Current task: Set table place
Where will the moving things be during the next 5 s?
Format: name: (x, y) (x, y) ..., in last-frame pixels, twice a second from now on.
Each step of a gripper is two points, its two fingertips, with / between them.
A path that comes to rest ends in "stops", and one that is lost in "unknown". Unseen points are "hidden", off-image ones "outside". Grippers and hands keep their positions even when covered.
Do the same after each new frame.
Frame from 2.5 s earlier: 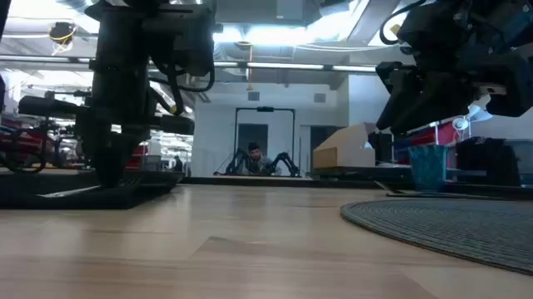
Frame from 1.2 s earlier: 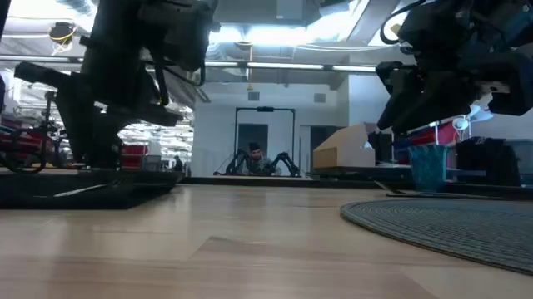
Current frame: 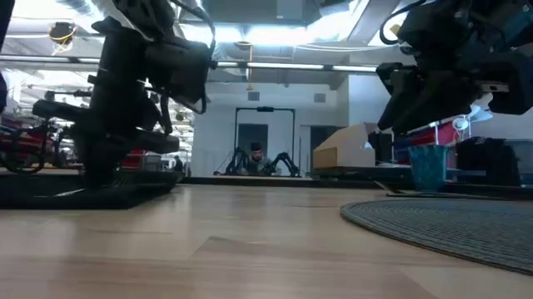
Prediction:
black plastic fork: (440, 195) (440, 195) (440, 195) (440, 195) (440, 195) (440, 195) (440, 195) (440, 195) (440, 195) (440, 195) (426, 195)
left gripper: (94, 189)/(102, 186) (93, 189)/(100, 187) (95, 189)/(102, 187) (104, 189)/(111, 186) (116, 187)/(122, 185) (125, 183)/(130, 181) (204, 142)/(169, 132) (285, 108)/(209, 97) (291, 120)/(218, 126) (286, 134)/(215, 140) (284, 134)/(211, 140)
right gripper: (395, 135)/(379, 129) (395, 135)/(379, 129) (395, 135)/(379, 129) (395, 135)/(379, 129) (394, 135)/(378, 129) (395, 135)/(379, 129) (411, 137)/(396, 133) (427, 149)/(413, 147) (427, 176)/(417, 173) (427, 192)/(419, 190) (420, 195)/(411, 194)

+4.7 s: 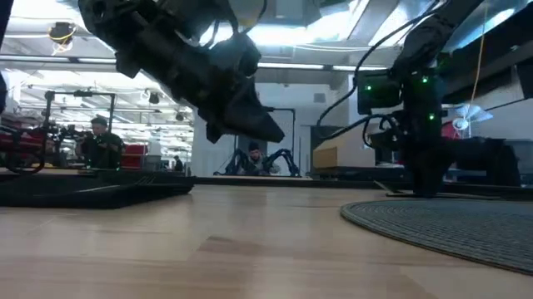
round grey woven placemat: (454, 228) (454, 228) (454, 228) (454, 228) (453, 228) (453, 228) (453, 228) (453, 228) (450, 228) (433, 229) (427, 233)
black plastic fork: (440, 195) (418, 196) (399, 196) (394, 197) (390, 197) (386, 198) (386, 198) (386, 198) (381, 198) (366, 196) (356, 196)
left gripper: (282, 140)/(212, 143) (285, 131)/(210, 138) (286, 124)/(209, 134) (283, 127)/(206, 135) (280, 130)/(204, 136) (278, 132)/(202, 137) (278, 132)/(202, 137) (277, 132)/(202, 137) (277, 132)/(202, 137) (277, 132)/(202, 137) (273, 136)/(198, 139)
right gripper: (427, 197)/(419, 195) (415, 194)/(406, 192) (402, 192)/(393, 191) (390, 194)/(383, 193) (378, 197)/(372, 196) (370, 199)/(367, 197) (374, 195)/(379, 193) (379, 191)/(392, 189) (374, 199)/(388, 199) (359, 198)/(366, 198) (349, 198)/(354, 197)

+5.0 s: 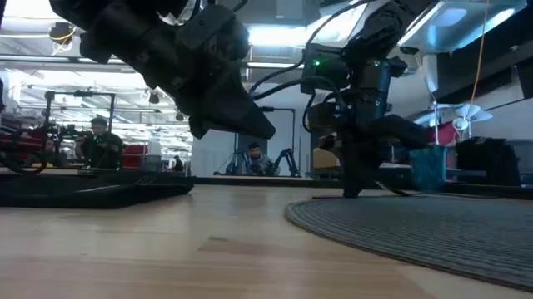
black plastic fork: (356, 196) (356, 196) (354, 196) (353, 196) (351, 196) (349, 196) (348, 196) (340, 195) (337, 195) (333, 195) (315, 196)
left gripper: (273, 136)/(198, 139) (270, 134)/(193, 136) (274, 130)/(194, 139) (278, 127)/(195, 142) (281, 124)/(197, 145) (278, 130)/(194, 146) (275, 137)/(191, 148) (274, 137)/(191, 148) (268, 158)/(184, 153) (263, 175)/(178, 156) (258, 171)/(174, 157)
right gripper: (349, 198)/(354, 197) (348, 191)/(353, 189) (349, 193)/(355, 192) (351, 195)/(358, 194) (352, 197)/(360, 197) (349, 197)/(355, 196) (345, 197)/(351, 196) (334, 173)/(338, 172) (345, 186)/(349, 184) (349, 196)/(353, 194) (323, 195)/(327, 193)

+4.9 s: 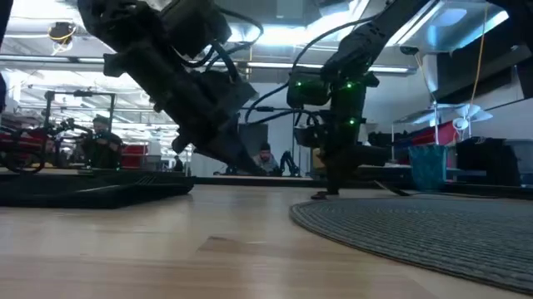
black plastic fork: (321, 195) (291, 197) (289, 197) (288, 197) (287, 197) (287, 197) (287, 198) (286, 198) (285, 198) (287, 198) (298, 197)
left gripper: (264, 175)/(177, 154) (234, 152)/(160, 169) (241, 163)/(170, 172) (249, 174)/(179, 176) (259, 182)/(192, 182) (269, 189)/(210, 176) (272, 192)/(215, 176) (278, 189)/(223, 174) (283, 186)/(227, 174) (278, 192)/(218, 178) (279, 192)/(218, 182)
right gripper: (331, 196)/(336, 194) (289, 190)/(293, 188) (295, 175)/(300, 173) (302, 159)/(306, 158) (300, 149)/(304, 149) (307, 175)/(312, 174) (307, 182)/(315, 179) (304, 183)/(313, 180) (305, 183)/(314, 180) (304, 183)/(316, 181) (298, 187)/(324, 185)

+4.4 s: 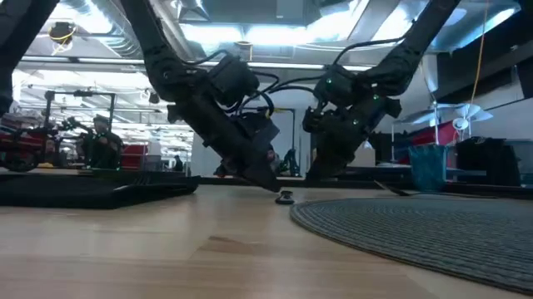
black plastic fork: (285, 198) (296, 197) (306, 197) (317, 196) (318, 196) (318, 196) stops
left gripper: (278, 192)/(218, 177) (279, 192)/(218, 181) (280, 192)/(218, 185) (281, 193)/(218, 189) (281, 193)/(218, 189) (282, 189)/(219, 187) (283, 186)/(219, 186) (282, 184)/(219, 184) (283, 185)/(220, 184) (288, 189)/(225, 187) (290, 192)/(228, 189)
right gripper: (305, 183)/(314, 180) (299, 186)/(322, 184) (294, 189)/(331, 188) (288, 193)/(339, 192) (287, 193)/(339, 192) (290, 193)/(341, 191) (292, 193)/(342, 190) (293, 192)/(343, 188) stops

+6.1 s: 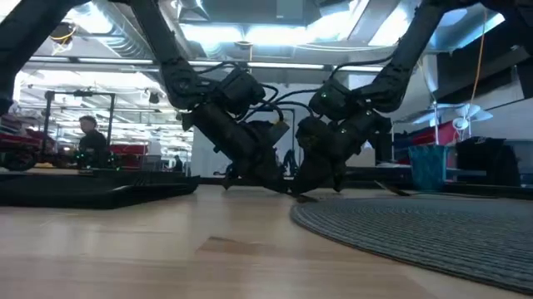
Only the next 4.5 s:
black plastic fork: (301, 197) (266, 196) (273, 196) (298, 197) (301, 199) (317, 199) (325, 197) (332, 196) (338, 195) (338, 195)
right gripper: (292, 193)/(338, 191) (291, 194)/(333, 192) (296, 194)/(334, 190) (300, 194)/(336, 192) (322, 190)/(353, 189) (304, 195)/(341, 193) (299, 192)/(336, 192) (293, 188)/(330, 192) (290, 185)/(326, 192) (343, 195)/(350, 192)

